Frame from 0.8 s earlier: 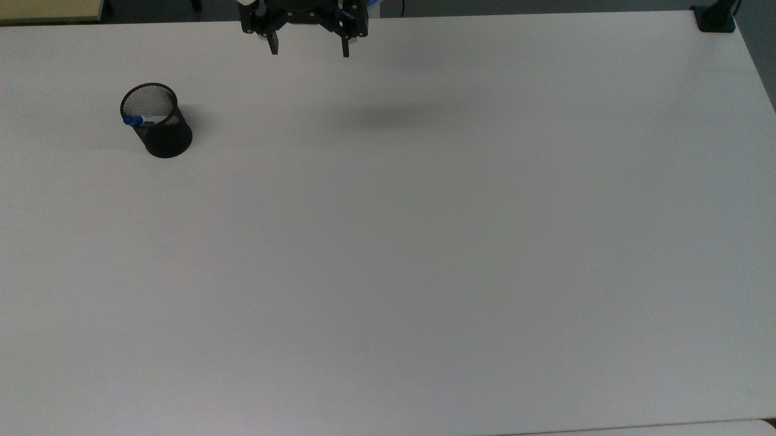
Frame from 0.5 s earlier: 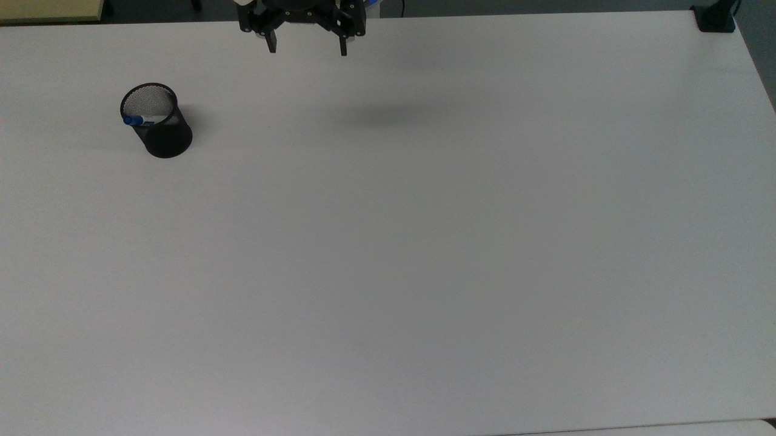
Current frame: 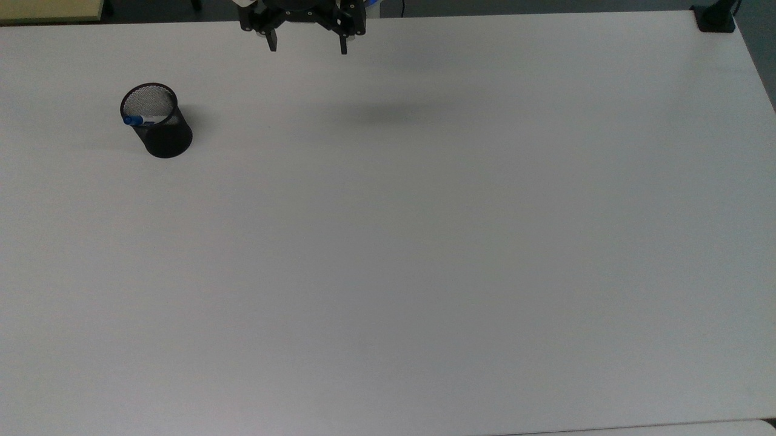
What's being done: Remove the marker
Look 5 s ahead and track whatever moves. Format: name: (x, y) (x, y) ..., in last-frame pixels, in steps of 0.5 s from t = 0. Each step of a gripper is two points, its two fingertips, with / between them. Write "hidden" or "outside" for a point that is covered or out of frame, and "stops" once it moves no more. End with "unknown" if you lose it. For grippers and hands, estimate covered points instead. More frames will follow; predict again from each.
blue and white marker: (150, 121) (150, 121) (150, 121) (150, 121) (150, 121) (150, 121) (150, 121) (141, 117) (123, 91) (203, 84) (304, 113)
gripper: (276, 46)/(341, 49) (282, 52)/(345, 54) (252, 57)/(314, 62) (137, 78)/(192, 88) (107, 104)/(155, 115) (119, 116)/(151, 122) (134, 122)/(145, 124) (131, 122)/(142, 123) (98, 86)/(111, 87) (168, 67)/(180, 65) (287, 110)/(298, 108)

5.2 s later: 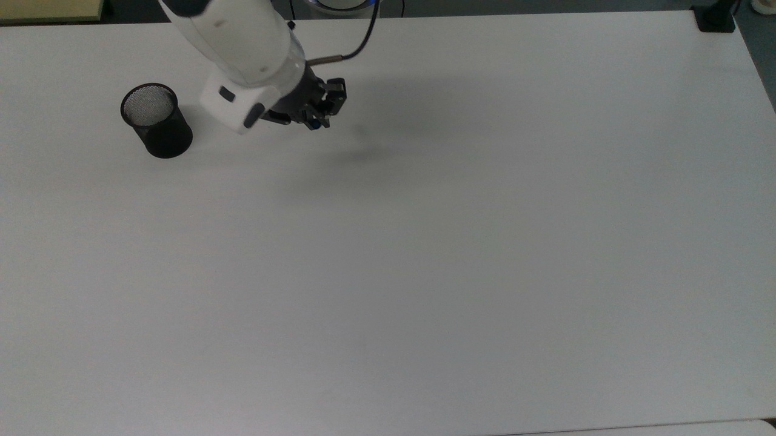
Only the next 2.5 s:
blue and white marker: (336, 126) (349, 152) (347, 166) stops
gripper: (311, 123)/(322, 121) (339, 161)/(350, 160) (336, 187)/(360, 185) (304, 158)/(360, 158) (265, 90)/(327, 99) unknown

